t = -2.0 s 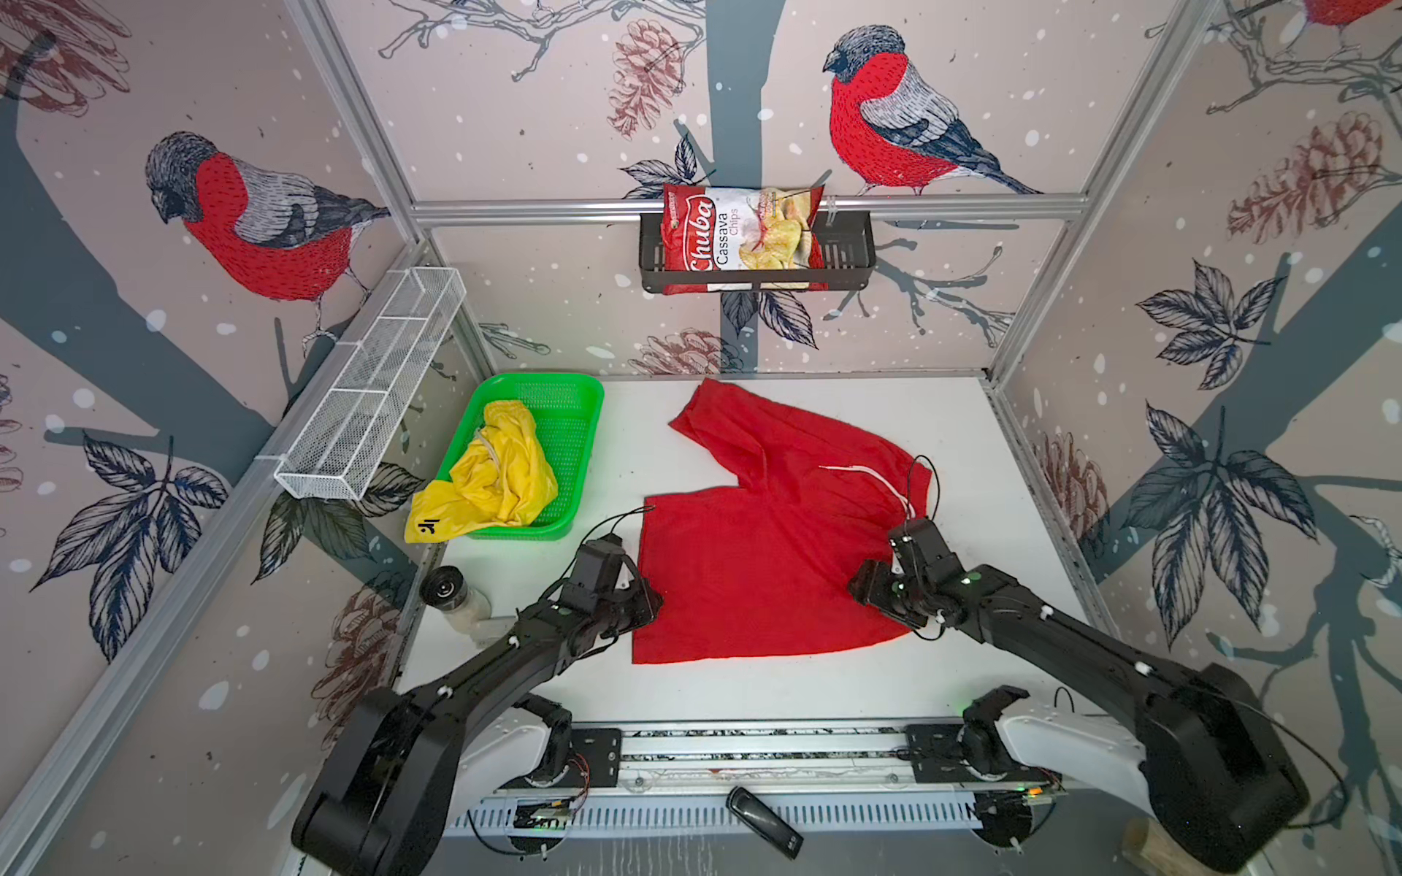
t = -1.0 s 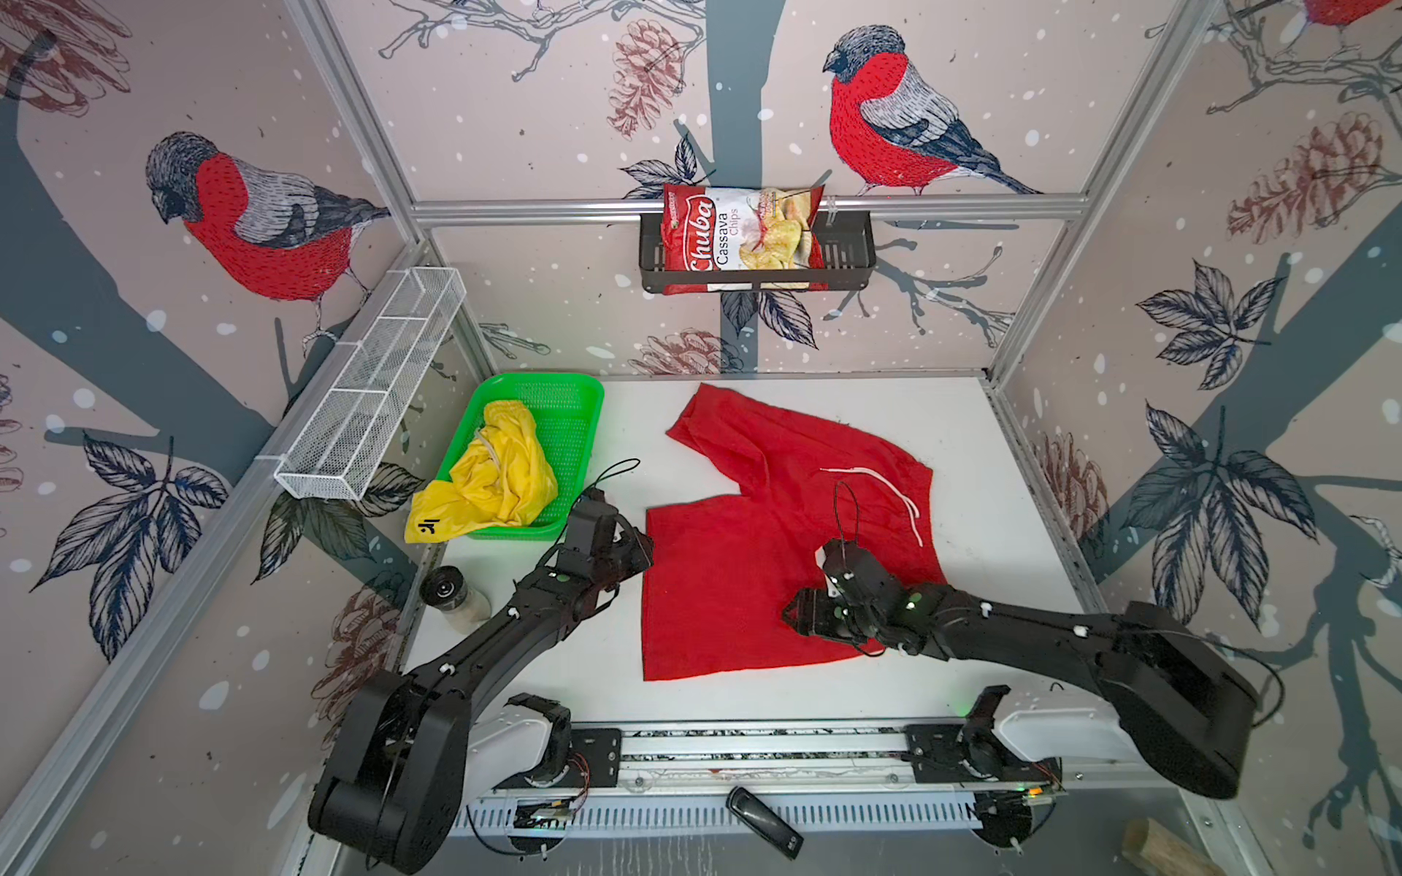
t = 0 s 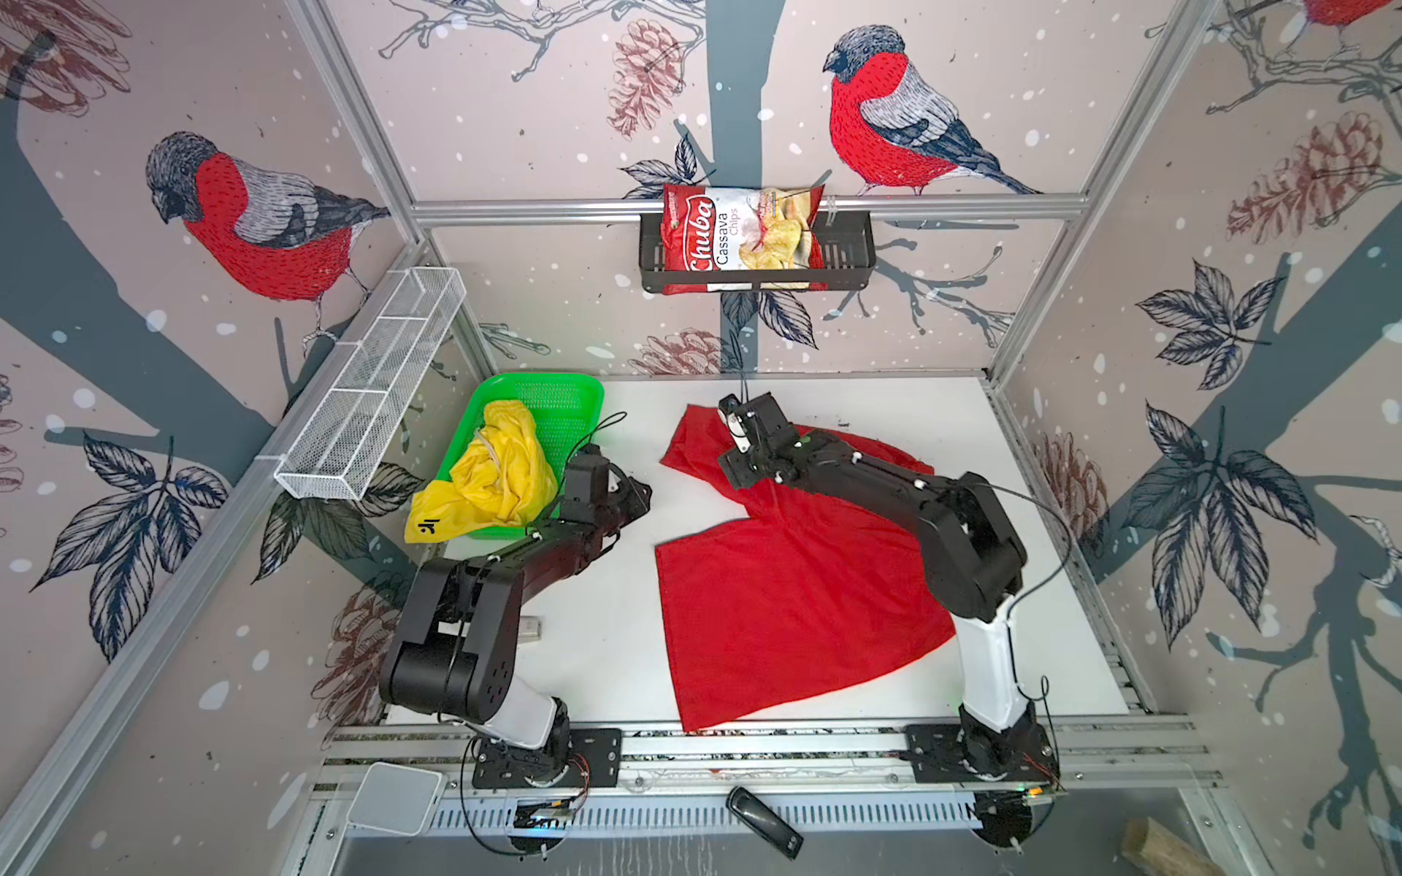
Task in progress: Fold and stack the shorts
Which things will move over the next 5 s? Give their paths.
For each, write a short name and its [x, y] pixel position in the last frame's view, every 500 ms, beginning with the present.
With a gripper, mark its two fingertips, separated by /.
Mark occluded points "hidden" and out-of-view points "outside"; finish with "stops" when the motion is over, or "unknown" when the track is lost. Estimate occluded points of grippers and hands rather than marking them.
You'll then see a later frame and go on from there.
left gripper: [651, 488]/[648, 506] [640, 485]/[637, 502] [644, 476]/[640, 495] [675, 450]/[671, 466] [708, 445]/[703, 455] [719, 429]/[715, 438] [702, 430]/[697, 441] [660, 455]/[654, 469] [648, 482]/[642, 497] [662, 447]/[655, 466] [701, 458]/[697, 475]
right gripper: [721, 458]/[732, 480] [710, 445]/[721, 467] [732, 424]/[742, 443] [732, 406]/[735, 419] [733, 399]/[736, 410] [732, 399]/[736, 410] [762, 406]/[766, 420] [822, 436]/[821, 453] [846, 440]/[841, 458] [833, 423]/[839, 442] [854, 460]/[848, 475]

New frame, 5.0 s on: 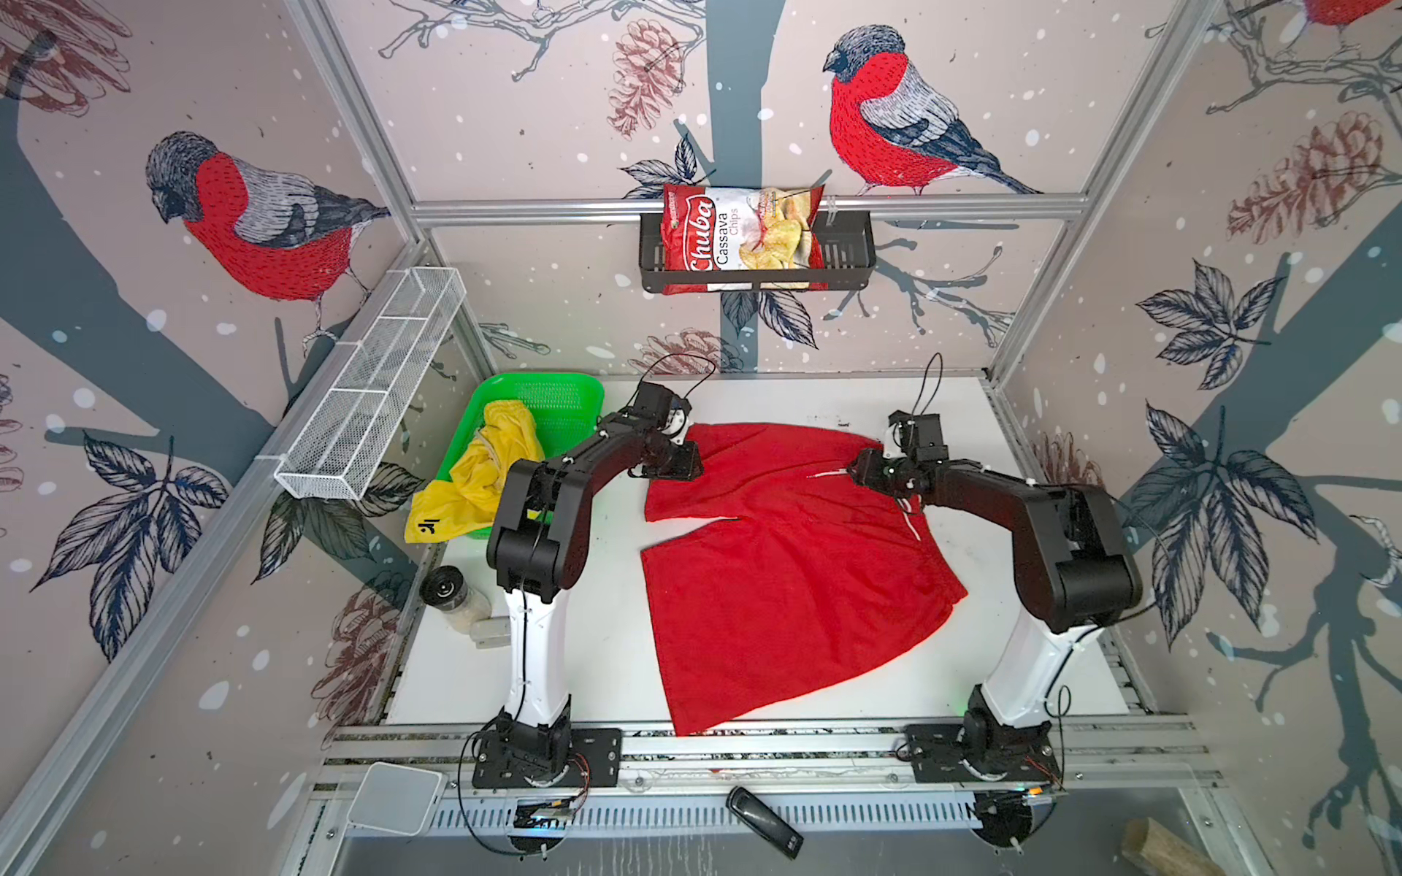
left gripper: [701, 458]/[697, 475] [692, 425]/[686, 444] [698, 410]/[692, 426] [708, 412]/[702, 427] [709, 411]/[703, 424] [708, 397]/[703, 410] [705, 395]/[699, 413] [688, 449]/[685, 466] [697, 476]/[692, 491] [691, 488]/[685, 501] [672, 485]/[668, 501]
right gripper: [854, 460]/[848, 475] [822, 446]/[824, 466] [757, 470]/[766, 493] [727, 509]/[738, 530] [731, 533]/[742, 554] [735, 553]/[747, 574] [733, 524]/[745, 547] [763, 466]/[770, 485] [792, 461]/[791, 479] [798, 455]/[796, 473] [811, 439]/[810, 457]

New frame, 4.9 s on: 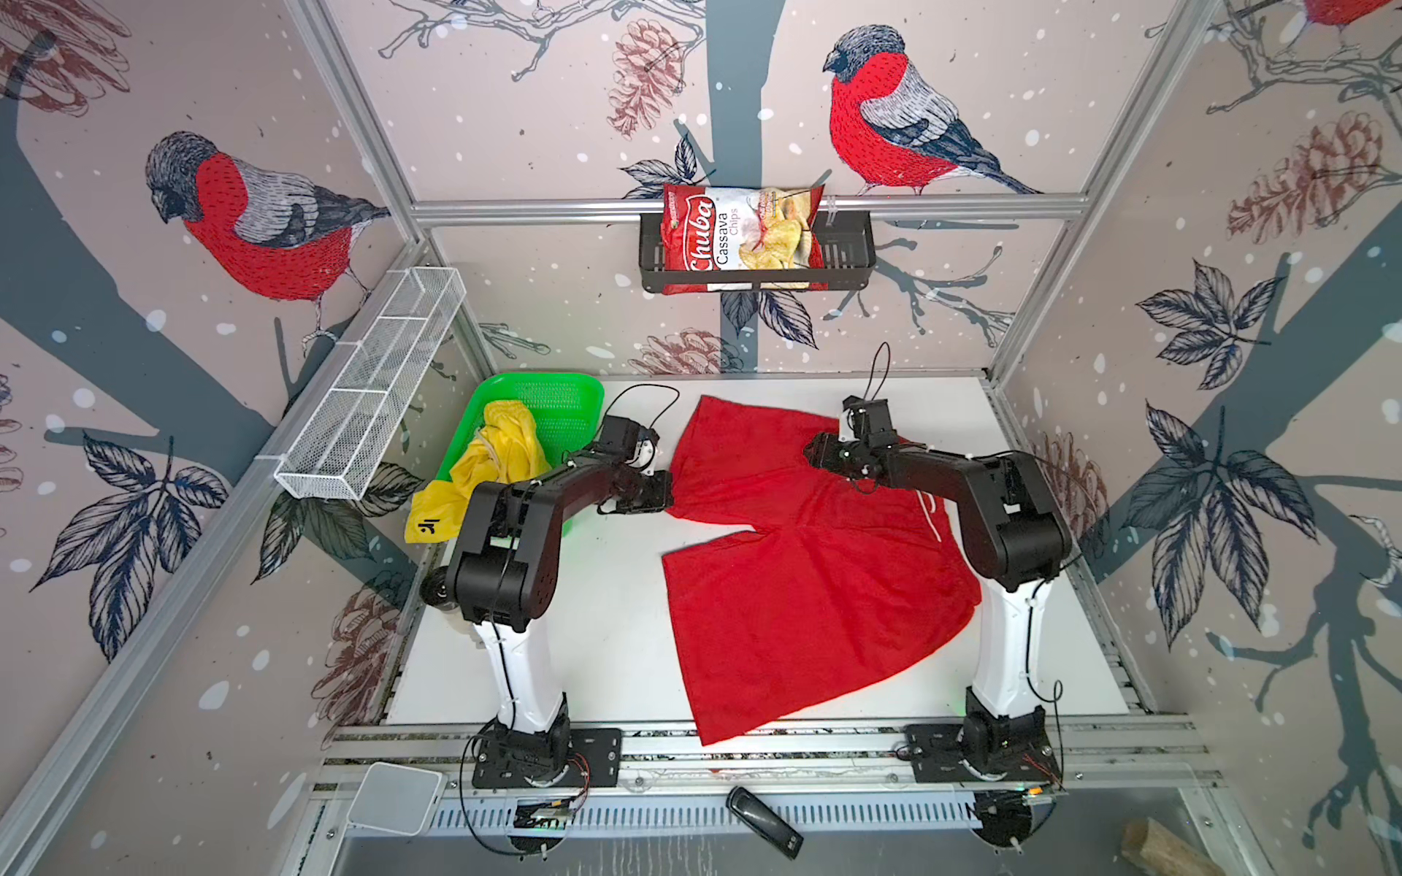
red shorts: [808, 563] [804, 556] [804, 556] [786, 543] [773, 534] [773, 534] [768, 526] [763, 521] stops
left gripper: [670, 493]/[666, 508] [679, 456]/[675, 475] [699, 463]/[694, 481] [691, 436]/[684, 454] [688, 454]/[683, 473] [683, 495]/[677, 514] [668, 491]/[663, 508] [664, 482]/[659, 497] [665, 482]/[661, 497] [668, 482]/[663, 497] [672, 471]/[667, 488]
right gripper: [810, 445]/[808, 462] [813, 416]/[815, 436] [856, 461]/[854, 478] [858, 459]/[855, 474] [894, 468]/[905, 489] [930, 518]/[949, 546] [924, 549]/[941, 574] [909, 554]/[924, 577] [901, 549]/[915, 576] [892, 544]/[907, 570] [891, 548]/[903, 569]

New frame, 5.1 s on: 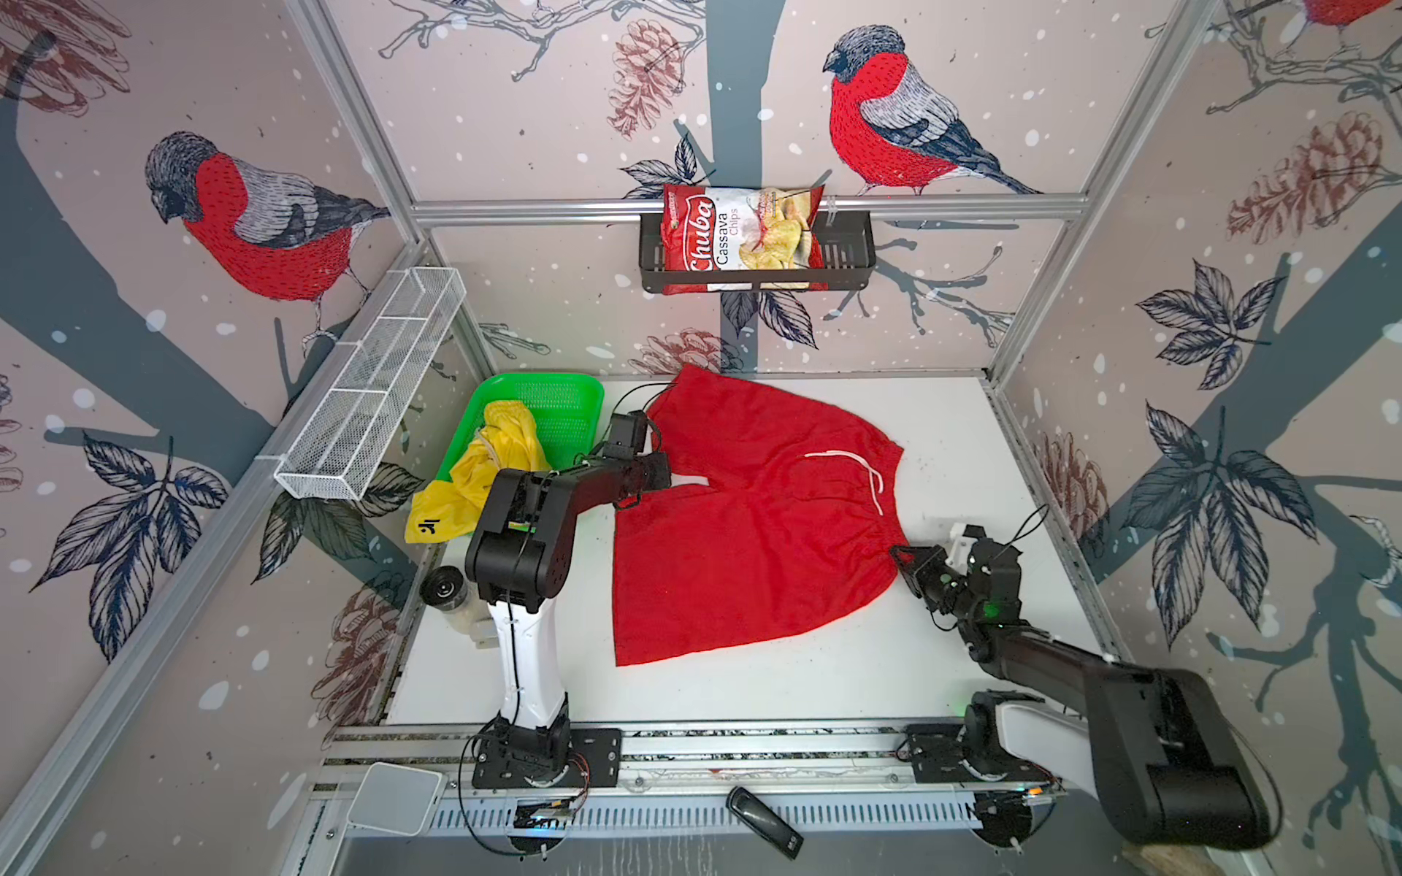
red shorts: [754, 517] [758, 519] [758, 519] [758, 519] [758, 519] [758, 515] [759, 505] [760, 495] [773, 485] [778, 469] [778, 466]
left gripper: [673, 469]/[668, 486] [668, 438]/[664, 456] [648, 504]/[638, 523] [639, 579]/[622, 611] [629, 627]/[612, 662] [627, 629]/[613, 655] [624, 608]/[613, 629] [621, 587]/[613, 603] [623, 535]/[617, 549] [642, 455]/[635, 466] [668, 406]/[662, 415]
right gripper: [892, 550]/[903, 569] [894, 563]/[903, 580] [892, 561]/[901, 577] [892, 555]/[898, 571] [892, 554]/[898, 569] [893, 552]/[899, 567] [896, 547]/[902, 561] [900, 542]/[904, 555] [913, 544]/[918, 556] [921, 521]/[925, 532] [921, 508]/[925, 519]

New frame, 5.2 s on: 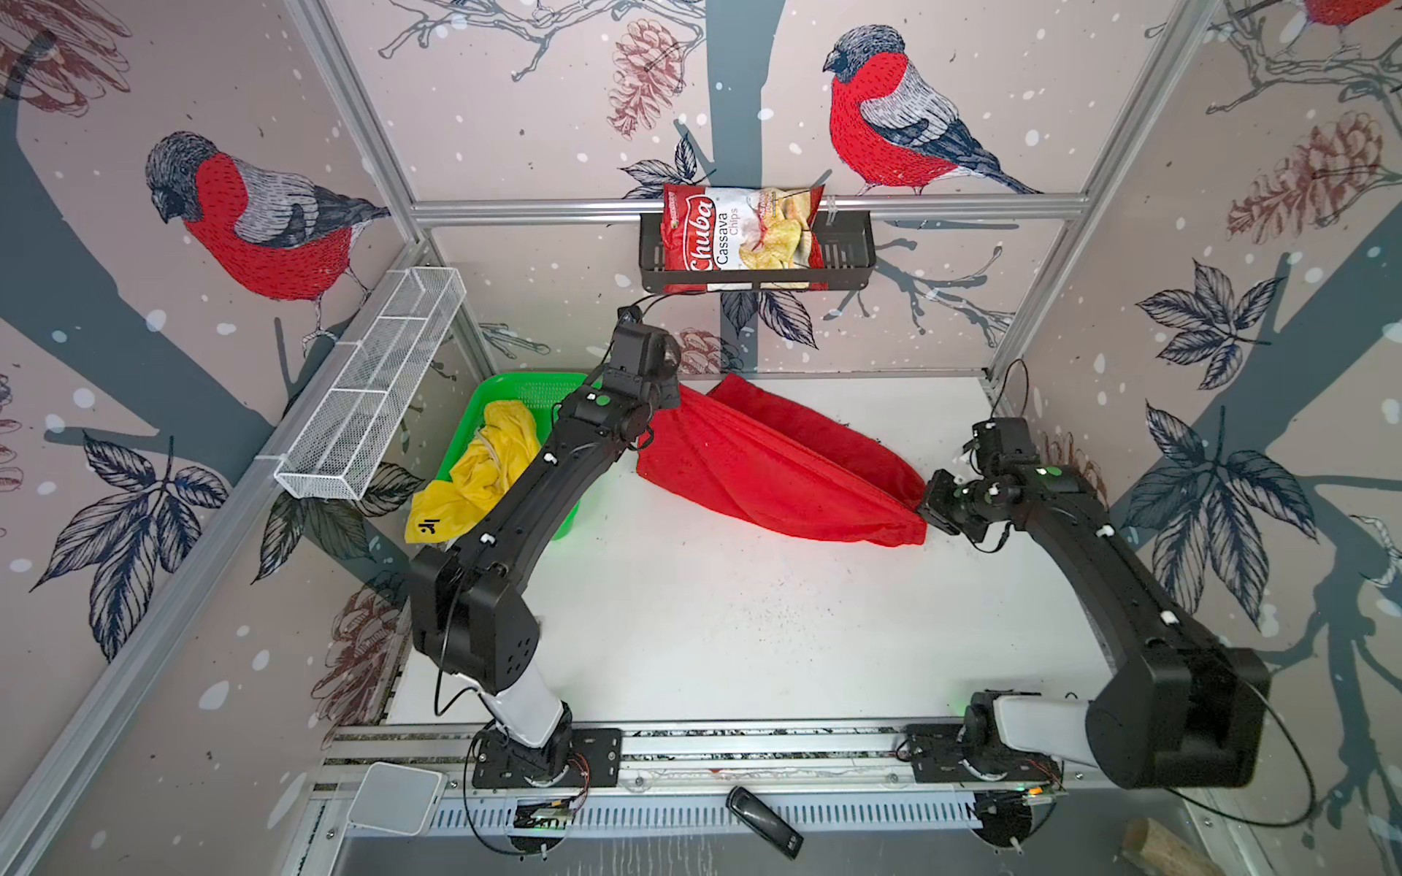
left gripper: [679, 392]/[673, 401] [690, 369]/[683, 380] [699, 366]/[692, 377] [716, 360]/[709, 370] [731, 360]/[725, 370] [738, 370]/[731, 379] [738, 379]/[730, 388] [728, 388]/[717, 404] [718, 452]/[709, 470] [710, 474]/[701, 492] [701, 477]/[693, 495]
right gripper: [920, 506]/[924, 517] [923, 495]/[927, 506] [924, 495]/[929, 506] [924, 491]/[929, 502] [925, 488]/[930, 499] [929, 483]/[933, 495] [932, 473]/[937, 488] [943, 443]/[941, 459] [846, 448]/[843, 465] [809, 420]/[806, 437] [840, 406]/[836, 421]

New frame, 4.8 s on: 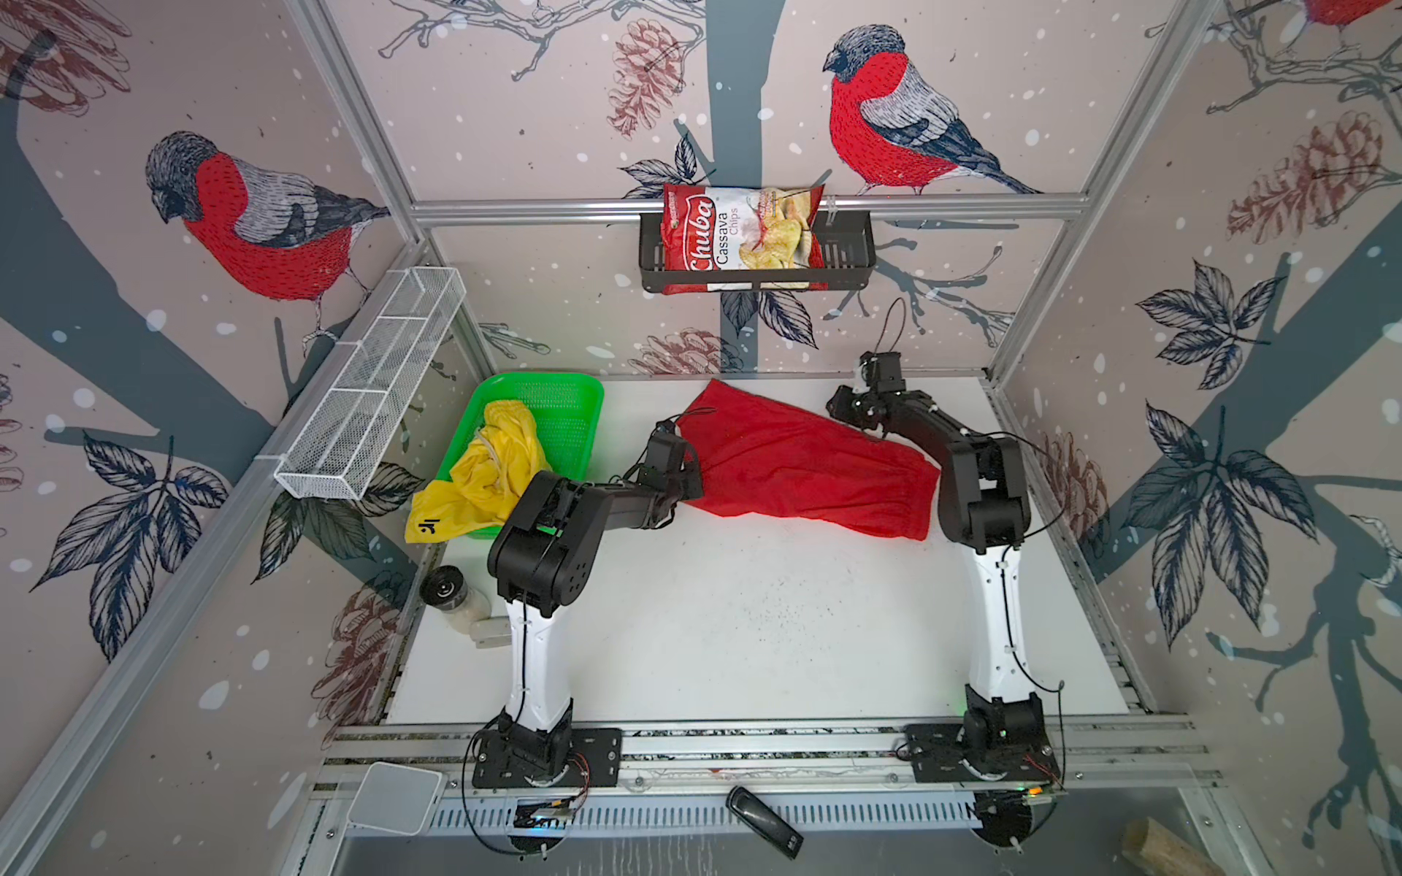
red shorts: [795, 466] [788, 469] [785, 473] [770, 504] [765, 517] stops
left gripper: [703, 480]/[694, 497] [699, 471]/[692, 489] [696, 465]/[689, 482] [671, 519]/[663, 535] [683, 491]/[674, 509] [699, 449]/[691, 466] [696, 435]/[687, 449] [697, 405]/[692, 426] [816, 477]/[791, 501] [907, 536]/[896, 567] [917, 558]/[907, 583]
right gripper: [833, 396]/[828, 412] [850, 431]/[848, 447] [863, 490]/[863, 508] [865, 520]/[863, 538] [843, 499]/[845, 518] [827, 504]/[831, 521] [830, 525]/[836, 541] [857, 477]/[870, 496] [935, 498]/[952, 525] [949, 522]/[965, 551] [936, 527]/[953, 556]

